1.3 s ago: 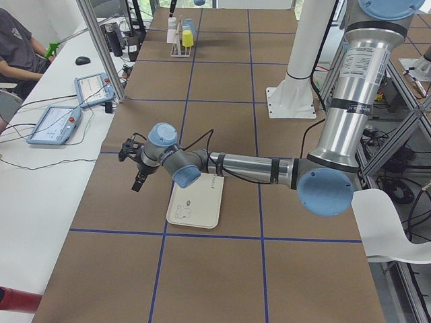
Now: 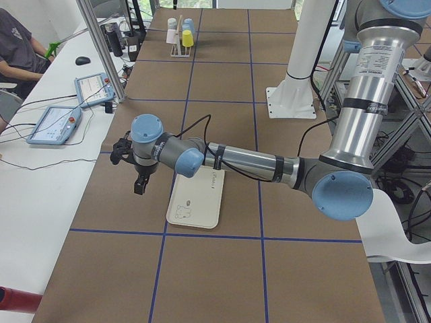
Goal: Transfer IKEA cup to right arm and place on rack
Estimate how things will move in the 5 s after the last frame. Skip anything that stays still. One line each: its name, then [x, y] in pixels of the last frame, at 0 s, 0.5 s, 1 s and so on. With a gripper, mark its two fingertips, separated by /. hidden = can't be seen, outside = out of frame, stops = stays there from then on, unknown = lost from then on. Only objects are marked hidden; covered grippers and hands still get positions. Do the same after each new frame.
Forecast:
robot's left gripper: [142, 191]/[151, 171] [165, 198]/[172, 176] [180, 207]/[186, 185] [183, 212]/[191, 190] [187, 221]/[194, 198] [197, 233]/[202, 209] [200, 231]/[203, 207] stops
robot's right gripper: [175, 12]/[176, 6] [189, 5]/outside [203, 5]/outside [206, 6]/[206, 0] [209, 7]/[209, 2] [210, 8]/[210, 3] stops

